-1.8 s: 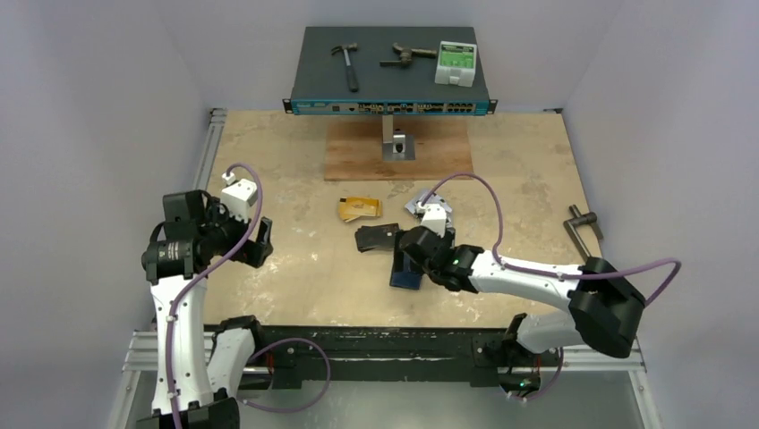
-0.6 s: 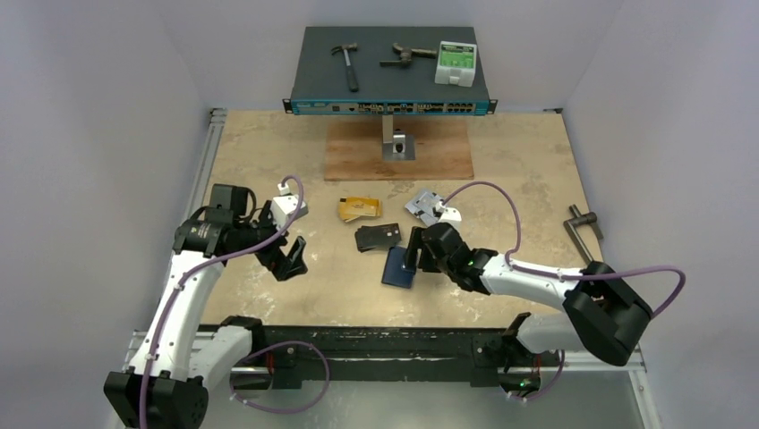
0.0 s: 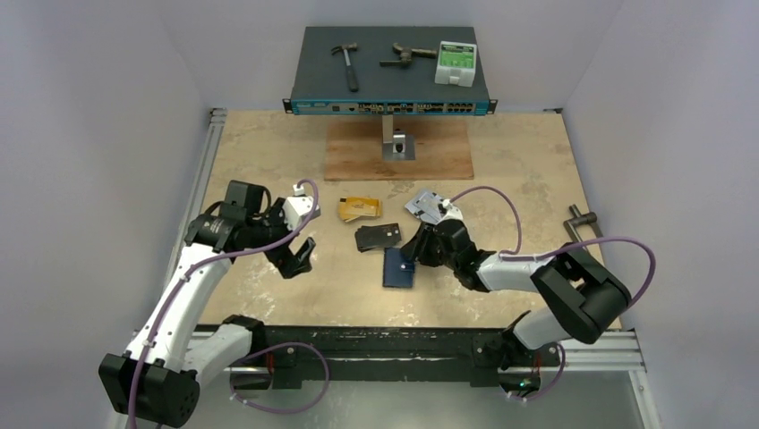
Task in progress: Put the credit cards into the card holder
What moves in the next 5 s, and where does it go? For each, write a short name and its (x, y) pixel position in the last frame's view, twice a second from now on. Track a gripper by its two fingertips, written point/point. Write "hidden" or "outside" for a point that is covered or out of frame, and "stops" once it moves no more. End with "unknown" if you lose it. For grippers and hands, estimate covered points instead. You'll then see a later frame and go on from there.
blue card holder: (398, 268) (404, 268) (404, 265) (378, 243) (361, 220) (353, 209) (348, 212) (344, 217) (345, 224) (341, 236) (336, 249)
robot's left gripper: (293, 239)/(311, 267) (301, 242)/(318, 270) (336, 241)/(351, 260) (345, 245)/(352, 263) (342, 225)/(349, 244) (345, 219)/(350, 230) (343, 220)/(344, 222) (338, 232)/(339, 234) (337, 230)/(340, 244) (332, 224)/(334, 249) (331, 230)/(334, 246)
robot's right gripper: (403, 250)/(413, 252) (413, 260)/(414, 260) (409, 243)/(411, 243) (379, 220)/(381, 219) (370, 193)/(371, 193) (365, 185)/(366, 185) (361, 188)/(372, 185) (357, 200)/(369, 184) (355, 196)/(355, 195) (353, 211)/(353, 210) (337, 222)/(338, 221)

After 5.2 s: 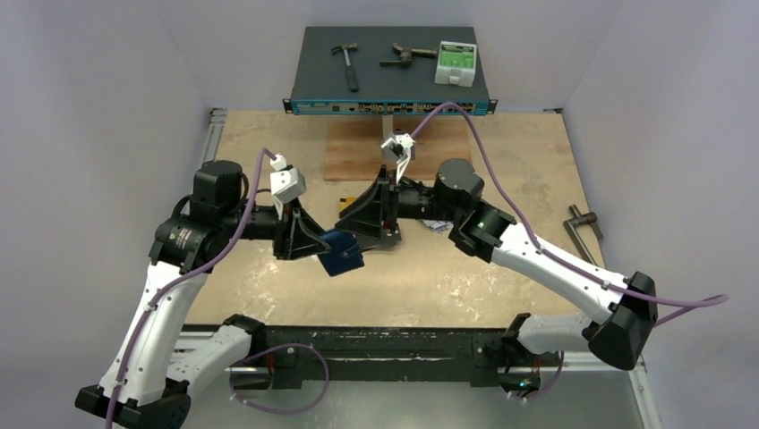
blue card holder: (339, 251) (359, 314) (359, 314) (359, 314) (357, 318) (361, 321) stops
robot's left gripper: (329, 236)/(331, 246) (327, 236)/(331, 247) (317, 269)/(318, 290) (341, 292)/(330, 313) (356, 308)/(342, 321) (359, 315)/(348, 327) (375, 295)/(371, 304) (370, 297)/(363, 308) (358, 313)/(341, 325) (366, 323)/(351, 332) (365, 326)/(361, 330)
robot's right gripper: (336, 224)/(340, 213) (360, 228)/(371, 209) (383, 304)/(403, 294) (362, 298)/(374, 293) (370, 299)/(372, 298) (367, 300)/(368, 300) (366, 301)/(367, 300) (366, 301)/(367, 301) (382, 298)/(392, 295) (386, 325)/(393, 324) (374, 322)/(378, 321)

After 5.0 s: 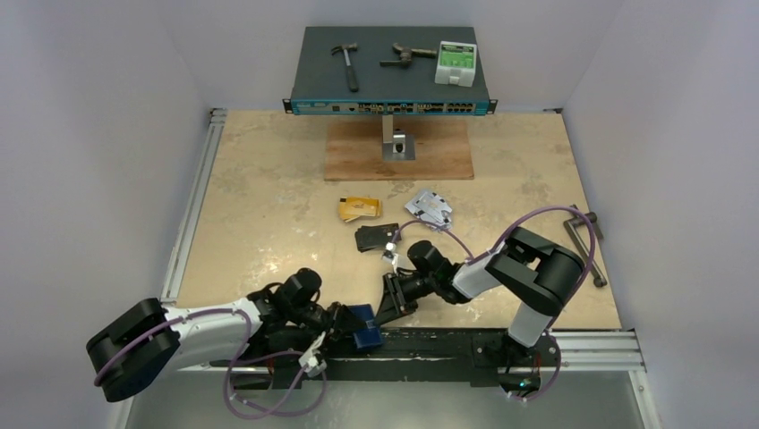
blue card holder: (364, 326) (381, 247) (369, 202) (366, 198) (363, 193) (350, 197) (344, 226) (341, 236) (342, 232) (343, 240) (342, 239)
robot's left gripper: (365, 326)/(363, 328) (375, 241)/(376, 243) (357, 197)/(359, 199) (366, 195)/(366, 197) (363, 191)/(365, 200) (353, 176)/(358, 191) (348, 200)/(349, 207) (344, 217)/(345, 223) (340, 227)/(341, 238) stops
robot's right gripper: (374, 321)/(378, 321) (389, 239)/(401, 236) (409, 205)/(420, 188) (391, 201)/(390, 174) (375, 185)/(375, 183) (357, 186)/(358, 183) (351, 213)/(351, 210) (345, 226)/(345, 222) (346, 218)/(346, 214) (345, 230)/(345, 227) (341, 220)/(345, 194)

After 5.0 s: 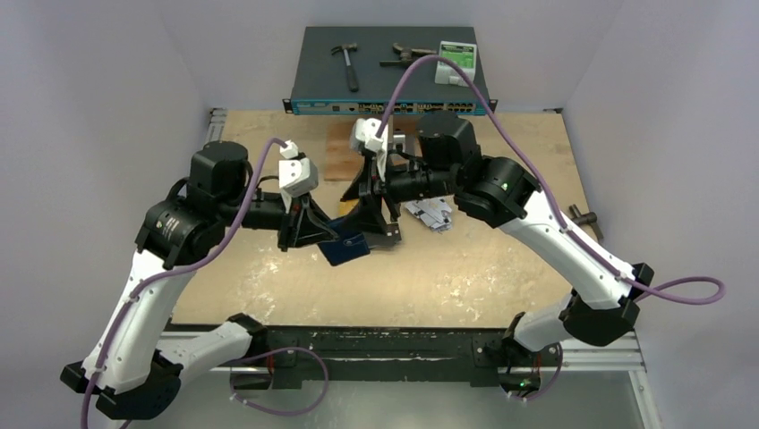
blue card holder: (342, 239) (318, 184) (312, 178) (308, 177) (312, 178) (315, 180) (312, 178) (307, 175) (307, 183) (319, 203) (335, 221)
robot's left gripper: (339, 229)/(340, 234) (310, 177)/(314, 180) (306, 171)/(310, 173) (305, 171)/(309, 173) (308, 172)/(311, 174) (310, 173)/(313, 176) (308, 173)/(311, 176) (302, 170)/(306, 172) (304, 182)/(307, 186) (313, 203)/(316, 206) (334, 222)/(336, 226)
robot's right gripper: (341, 222)/(344, 196) (350, 172)/(377, 155) (317, 170)/(334, 165) (314, 166)/(323, 165) (319, 179)/(321, 179) (334, 167)/(331, 167) (327, 170)/(324, 170) (316, 166)/(315, 166) (313, 178)/(312, 179) (348, 170)/(347, 162) (329, 228)/(351, 195)

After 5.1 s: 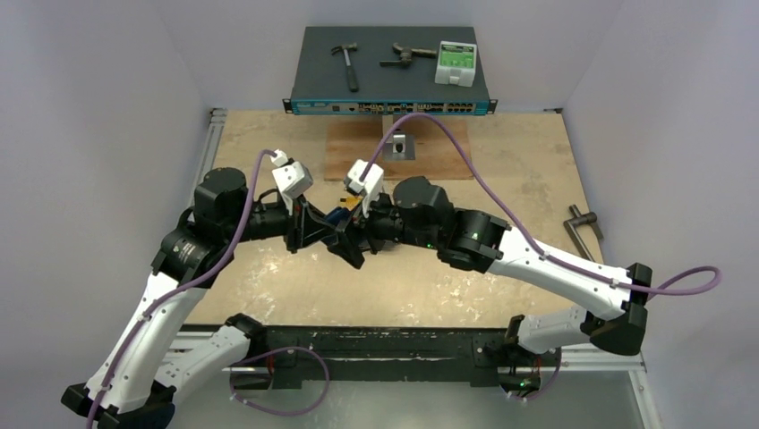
blue card holder: (339, 226) (342, 236) (344, 240) (345, 243) (345, 243) (346, 244) (349, 246) (351, 249) (361, 278) (367, 295) (341, 298)
robot's left gripper: (337, 224)/(339, 227) (338, 226)/(340, 230) (337, 233)/(339, 237) (338, 235)/(339, 239) (338, 236)/(339, 240) (339, 235)/(340, 239) (337, 232)/(339, 236) (338, 235)/(340, 239) (328, 221)/(342, 247) (298, 240)/(314, 262) (300, 259)/(305, 288)
robot's right gripper: (329, 245)/(351, 211) (353, 223)/(372, 200) (361, 208)/(376, 192) (364, 212)/(368, 206) (358, 228)/(378, 200) (346, 244)/(364, 213) (357, 232)/(367, 217) (369, 216)/(371, 214) (370, 244)/(372, 242) (380, 293)/(381, 292) (338, 268)/(339, 268)

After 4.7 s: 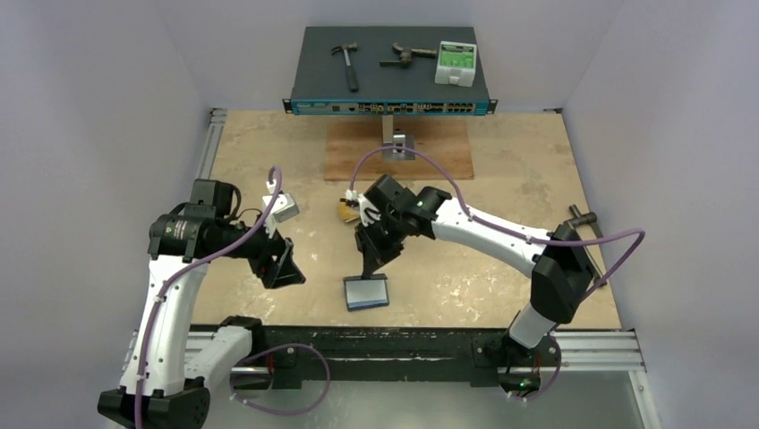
blue card holder: (366, 292) (328, 301) (354, 299) (381, 298) (391, 307) stops
robot's left gripper: (294, 253)/(306, 277) (305, 252)/(306, 284) (306, 247)/(304, 280) (306, 247)/(306, 276) (310, 246)/(312, 271) (320, 217)/(330, 238) (322, 190)/(335, 209) (331, 182)/(342, 202) (335, 182)/(345, 204) (339, 181)/(347, 203) (348, 178)/(353, 201)
robot's right gripper: (366, 273)/(368, 272) (344, 272)/(346, 273) (371, 280)/(372, 281) (406, 293)/(408, 293) (411, 292)/(428, 291) (388, 220)/(416, 217) (375, 200)/(399, 199) (368, 194)/(390, 195) (367, 195)/(386, 197) (367, 202)/(384, 204) (366, 204)/(382, 207)

